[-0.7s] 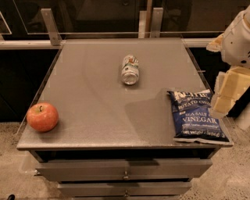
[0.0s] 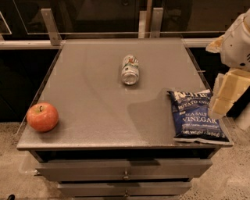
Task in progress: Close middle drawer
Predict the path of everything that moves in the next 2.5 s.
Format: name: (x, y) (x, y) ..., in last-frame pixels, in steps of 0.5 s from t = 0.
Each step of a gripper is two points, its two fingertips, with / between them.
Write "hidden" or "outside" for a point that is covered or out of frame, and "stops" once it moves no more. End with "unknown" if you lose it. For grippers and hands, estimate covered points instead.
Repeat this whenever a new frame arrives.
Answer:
blue potato chip bag: (197, 117) (197, 117) (197, 117) (197, 117) (201, 111) (205, 105)
robot gripper: (213, 117)/(207, 49) (209, 126)/(204, 62) (205, 134)/(201, 76) (193, 134)/(190, 95) (194, 123)/(193, 91) (197, 114)/(198, 84)

